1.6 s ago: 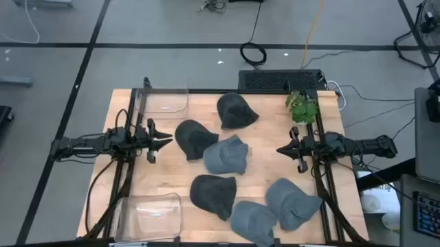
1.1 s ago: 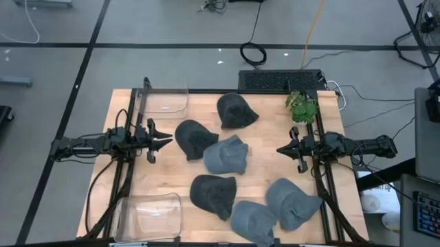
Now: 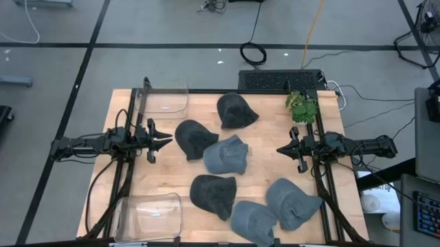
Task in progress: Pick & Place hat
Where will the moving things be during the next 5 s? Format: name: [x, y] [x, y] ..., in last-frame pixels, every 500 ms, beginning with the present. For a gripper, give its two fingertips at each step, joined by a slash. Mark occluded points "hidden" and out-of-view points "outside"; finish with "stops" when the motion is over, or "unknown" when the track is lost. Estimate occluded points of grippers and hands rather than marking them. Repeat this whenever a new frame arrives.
robot's right gripper: [275, 153]/[275, 153] [275, 153]/[275, 153] [275, 153]/[275, 153] [275, 153]/[275, 153] [275, 153]/[275, 153] [275, 153]/[275, 153] [275, 153]/[275, 153] [275, 153]/[275, 153] [275, 153]/[275, 153] [283, 133]/[283, 133] [259, 152]/[259, 148]

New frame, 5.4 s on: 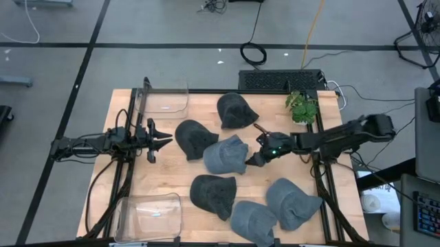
blue-gray cap: [226, 156] [225, 157] [224, 155] [226, 149] [224, 144] [223, 137] [207, 135] [198, 137] [189, 142] [176, 131] [168, 108]
robot's left gripper: [173, 136]/[173, 140] [173, 136]/[173, 140] [173, 136]/[173, 140] [172, 135]/[172, 139] [167, 131]/[166, 134] [176, 133]/[173, 135] [185, 135]/[181, 138] [192, 139]/[188, 144] [176, 155]/[176, 155] [165, 143]/[164, 144] [151, 112]/[151, 112]
robot's right gripper: [244, 163]/[249, 159] [235, 154]/[240, 151] [231, 156]/[232, 154] [234, 147]/[234, 147] [225, 145]/[224, 144] [222, 135]/[222, 134] [203, 133]/[203, 132] [196, 134]/[197, 133] [199, 141]/[201, 132] [218, 139]/[220, 130] [223, 140]/[225, 131]

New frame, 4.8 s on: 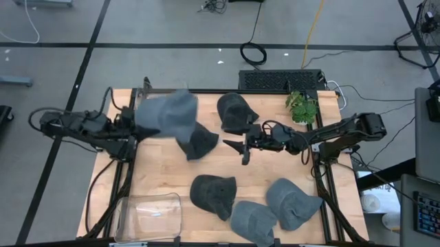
blue-gray cap: [168, 116] [168, 95] [168, 79] [167, 79] [165, 88] [167, 91] [168, 94] [171, 94] [173, 92] [176, 91] [170, 93]
robot's left gripper: [161, 129]/[161, 129] [146, 103]/[147, 103] [173, 95]/[173, 95] [164, 87]/[164, 87] [156, 97]/[156, 97] [162, 99]/[162, 99] [161, 100]/[161, 100] [169, 98]/[169, 98] [172, 97]/[172, 97] [167, 97]/[168, 97] [158, 96]/[161, 97]

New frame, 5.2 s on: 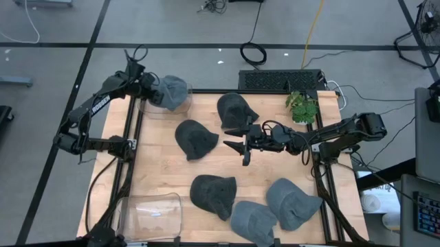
blue-gray cap: [169, 93] [169, 93] [170, 93] [169, 95] [167, 98] [167, 99] [168, 102] stops
robot's left gripper: [156, 96]/[162, 98] [154, 95]/[164, 100] [153, 94]/[162, 98] [151, 99]/[157, 104] [150, 89]/[154, 92] [162, 91]/[163, 91] [177, 94]/[178, 95] [174, 97]/[174, 97] [160, 91]/[160, 91] [167, 106]/[167, 106] [165, 89]/[165, 90]

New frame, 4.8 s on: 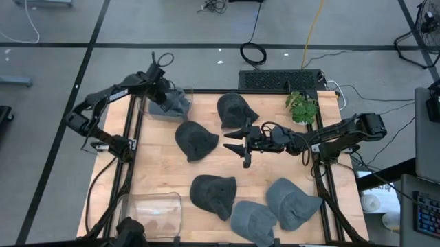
blue-gray cap: [291, 204] [291, 204] [291, 204] [291, 204] [291, 203] [290, 204] [289, 204] [282, 199] [258, 169] [247, 145] [239, 126]
robot's left gripper: [165, 99]/[165, 100] [173, 83]/[174, 85] [169, 75]/[172, 83] [168, 74]/[173, 84] [168, 75]/[173, 84] [168, 75]/[173, 84] [168, 75]/[173, 84] [168, 75]/[173, 84] [169, 67]/[174, 75] [171, 72]/[176, 79] [202, 106]/[200, 113]
robot's right gripper: [223, 144]/[224, 136] [235, 166]/[233, 158] [270, 203]/[272, 195] [293, 214]/[297, 208] [301, 216]/[305, 210] [298, 215]/[302, 208] [302, 214]/[303, 212] [290, 203]/[290, 203] [268, 167]/[268, 167] [245, 128]/[245, 128] [242, 111]/[242, 111]

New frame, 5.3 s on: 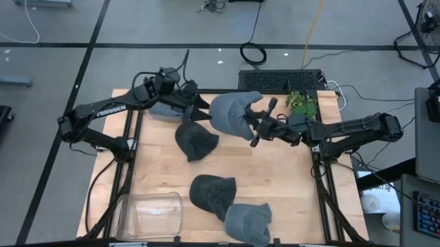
blue-gray cap: [234, 114] [234, 114] [235, 110] [221, 97] [203, 81] [186, 77] [170, 89] [164, 95] stops
robot's left gripper: [212, 107]/[211, 117] [215, 104]/[214, 119] [216, 101]/[217, 108] [221, 112]/[221, 112] [201, 87]/[201, 87] [166, 84]/[166, 84] [155, 94]/[155, 94] [154, 100]/[154, 100] [150, 94]/[150, 94] [156, 100]/[156, 100] [156, 100]/[157, 100]
robot's right gripper: [242, 111]/[242, 111] [242, 110]/[242, 110] [243, 106]/[243, 106] [243, 104]/[243, 104] [239, 116]/[247, 101] [238, 123]/[247, 106] stops

